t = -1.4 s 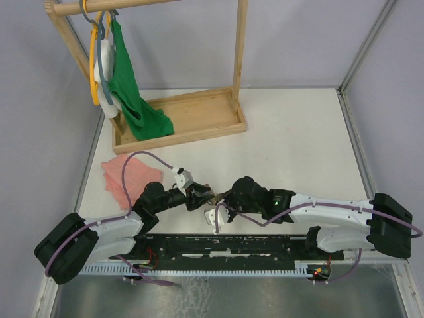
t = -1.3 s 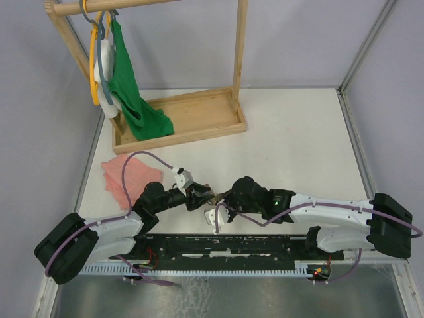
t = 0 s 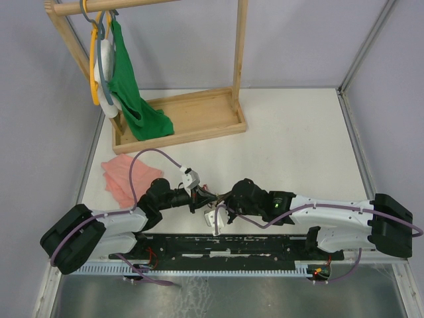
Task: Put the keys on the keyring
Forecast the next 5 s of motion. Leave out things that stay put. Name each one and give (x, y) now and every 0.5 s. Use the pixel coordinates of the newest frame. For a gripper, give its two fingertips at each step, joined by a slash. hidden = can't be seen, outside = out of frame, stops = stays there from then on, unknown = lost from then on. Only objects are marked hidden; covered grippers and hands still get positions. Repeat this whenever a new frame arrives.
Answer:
red-handled keyring with tagged keys: (213, 196) (213, 197) (213, 198) (213, 197) (213, 197) (214, 197) (213, 197) (213, 197) (213, 201) stops

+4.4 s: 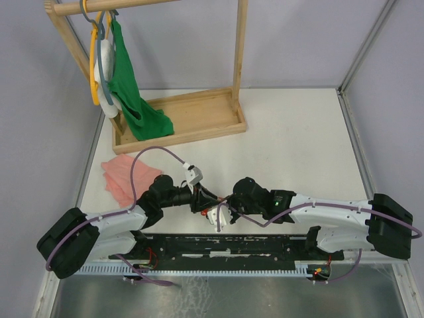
red-handled keyring with tagged keys: (213, 205) (214, 204) (215, 203) (215, 203) (214, 204) (212, 207) (212, 205) hidden (211, 202) (223, 176) (226, 166)
robot's left gripper: (217, 198)/(219, 201) (215, 195)/(217, 198) (216, 202)/(218, 204) (219, 204)/(219, 204) (218, 202)/(218, 202) (216, 201)/(216, 201) (217, 201)/(217, 201) (219, 199)/(219, 199) (219, 193)/(219, 193) (226, 166)/(226, 166) (217, 156)/(226, 161)
robot's right gripper: (222, 200)/(222, 200) (222, 200)/(222, 200) (222, 200)/(222, 200) (222, 200)/(222, 200) (221, 198)/(221, 198) (221, 199)/(221, 199) (221, 204)/(221, 204) (218, 202)/(218, 202) (222, 194)/(222, 187) (240, 179)/(258, 164) (260, 171)/(284, 163)

